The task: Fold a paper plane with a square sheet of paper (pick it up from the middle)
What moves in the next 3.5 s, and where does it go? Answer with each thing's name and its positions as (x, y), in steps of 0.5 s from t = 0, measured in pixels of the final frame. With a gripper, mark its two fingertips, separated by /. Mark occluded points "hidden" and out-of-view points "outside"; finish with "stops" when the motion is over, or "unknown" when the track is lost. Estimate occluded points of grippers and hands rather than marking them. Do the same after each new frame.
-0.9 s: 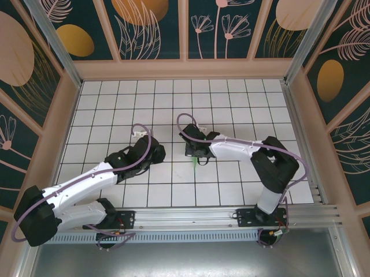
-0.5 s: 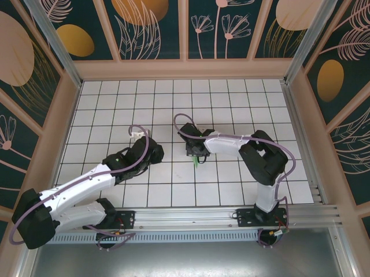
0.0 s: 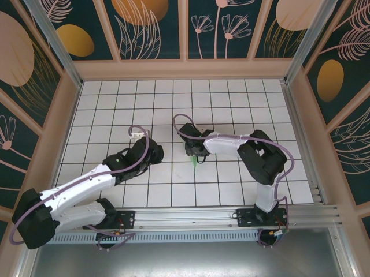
robot's left gripper: (153, 151)/(160, 150) (153, 151)/(160, 149) (150, 149)/(157, 147) (112, 143)/(133, 135) (97, 140)/(118, 131) (96, 137)/(116, 131) (94, 132)/(114, 126) (94, 130)/(114, 124)
robot's right gripper: (193, 150)/(198, 150) (191, 148)/(199, 148) (198, 128)/(210, 130) (252, 130)/(266, 136) (259, 138)/(273, 142) (252, 127)/(266, 129) (249, 125)/(268, 128) (249, 125)/(269, 128)

